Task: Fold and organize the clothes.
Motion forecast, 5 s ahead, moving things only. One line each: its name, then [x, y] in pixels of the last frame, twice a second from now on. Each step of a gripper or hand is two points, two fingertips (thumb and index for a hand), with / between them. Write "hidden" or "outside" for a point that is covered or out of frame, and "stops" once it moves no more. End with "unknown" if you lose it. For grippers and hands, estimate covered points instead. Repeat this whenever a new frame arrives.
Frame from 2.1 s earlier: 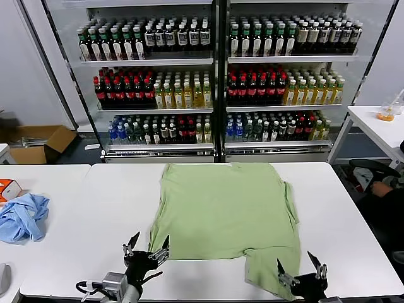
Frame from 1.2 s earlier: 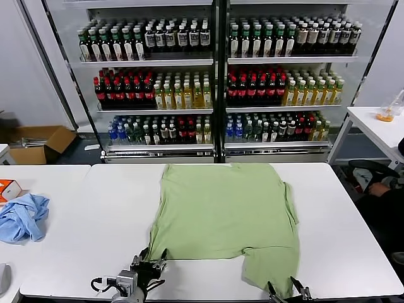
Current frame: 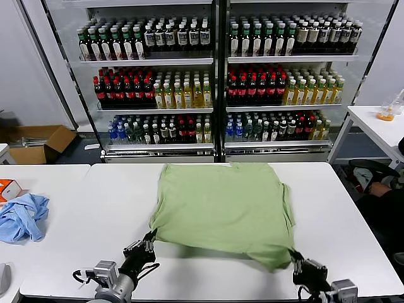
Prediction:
green polo shirt: [225, 211] [224, 199] [223, 197] [223, 196] [223, 196] [223, 196] [224, 198] [226, 209] [228, 223] [226, 229] [226, 229]
human hand: [372, 184]/[369, 191] [372, 184]/[369, 191] [372, 184]/[369, 191] [378, 184]/[375, 191] [384, 185]/[380, 190] [390, 189]/[386, 194] [394, 198]/[391, 204] [394, 197]/[391, 204] [395, 206]/[389, 212] outside outside
robot's left gripper: [156, 227]/[157, 227] [159, 215]/[161, 215] [163, 204]/[165, 204] [165, 199]/[167, 199] [153, 203]/[168, 204] [154, 210]/[170, 210] [161, 213]/[163, 213] [158, 222]/[159, 222] [153, 243]/[155, 243] [133, 222]/[150, 223] [139, 196]/[161, 197]
robot's right gripper: [292, 234]/[290, 235] [287, 202]/[286, 203] [281, 185]/[279, 186] [277, 184]/[273, 186] [295, 200]/[277, 206] [293, 220]/[275, 223] [284, 228]/[279, 229] [292, 244]/[290, 245] [309, 247]/[297, 250] [312, 208]/[287, 213] [293, 183]/[271, 186]

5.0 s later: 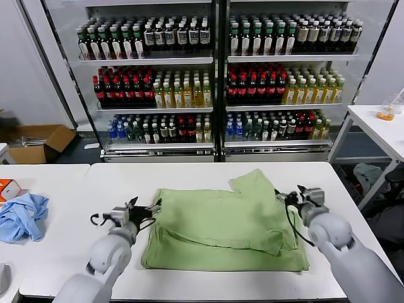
green polo shirt: [226, 229] [226, 228] [226, 228] [226, 228] [226, 226] [226, 226] [226, 234] [228, 242] [229, 243] [229, 243] [223, 243]
robot's left gripper: [139, 196]/[161, 197] [148, 186]/[169, 187] [153, 190]/[172, 191] [163, 191]/[170, 191] [165, 186]/[166, 186] [165, 186]/[166, 186] [162, 201]/[163, 201] [161, 220]/[164, 220] [151, 223]/[169, 225] [151, 231]/[169, 232] [159, 235]/[162, 235]
robot's right gripper: [293, 183]/[271, 186] [277, 176]/[257, 179] [266, 183]/[252, 184] [259, 187]/[256, 187] [261, 179]/[260, 179] [274, 176]/[273, 176] [287, 198]/[286, 198] [293, 228]/[289, 228] [299, 235]/[280, 238] [301, 234]/[276, 239] [300, 232]/[275, 237]

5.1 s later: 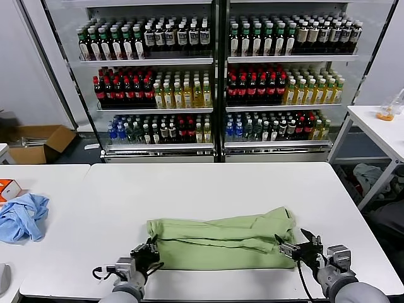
green polo shirt: [222, 243] [207, 240] [192, 236] [184, 235] [186, 236] [189, 237] [189, 237] [191, 236] [192, 236] [172, 229] [147, 221]
robot's left gripper: [156, 234]/[158, 234] [105, 223]/[107, 223] [122, 203]/[123, 202] [183, 205]/[184, 204] [212, 217]/[219, 215] [176, 217]/[196, 214] [151, 224]/[172, 219] [161, 228]/[172, 225] [169, 223]/[170, 222] [133, 209]/[134, 208] [95, 184]/[97, 183]
robot's right gripper: [300, 231]/[275, 236] [301, 222]/[276, 226] [301, 218]/[276, 223] [301, 217]/[276, 222] [301, 218]/[275, 222] [300, 219]/[275, 223] [301, 218]/[276, 222] [303, 218]/[277, 222] [302, 217]/[277, 222] [300, 213]/[275, 217] [299, 209]/[273, 213]

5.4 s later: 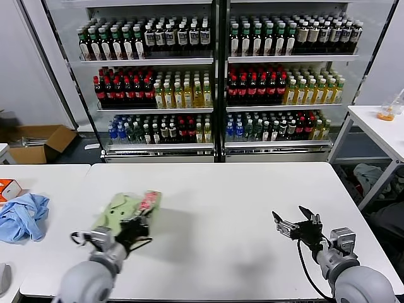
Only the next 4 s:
green polo shirt: [126, 215] [146, 217] [166, 219] [186, 221] [187, 220] [193, 217] [213, 210] [236, 205] [236, 205]
robot's left gripper: [147, 205]/[149, 205] [201, 207]/[203, 207] [220, 196]/[236, 201] [167, 190]/[191, 191] [133, 199]/[158, 197] [127, 204]/[153, 202] [129, 205]/[154, 204] [132, 205]/[158, 204] [131, 206]/[157, 205]
robot's right gripper: [298, 209]/[272, 213] [296, 212]/[270, 217] [290, 214]/[264, 219] [252, 214]/[230, 217] [225, 208]/[208, 208] [217, 204]/[212, 204] [243, 193]/[242, 194] [273, 183]/[264, 185] [298, 184]/[274, 189]

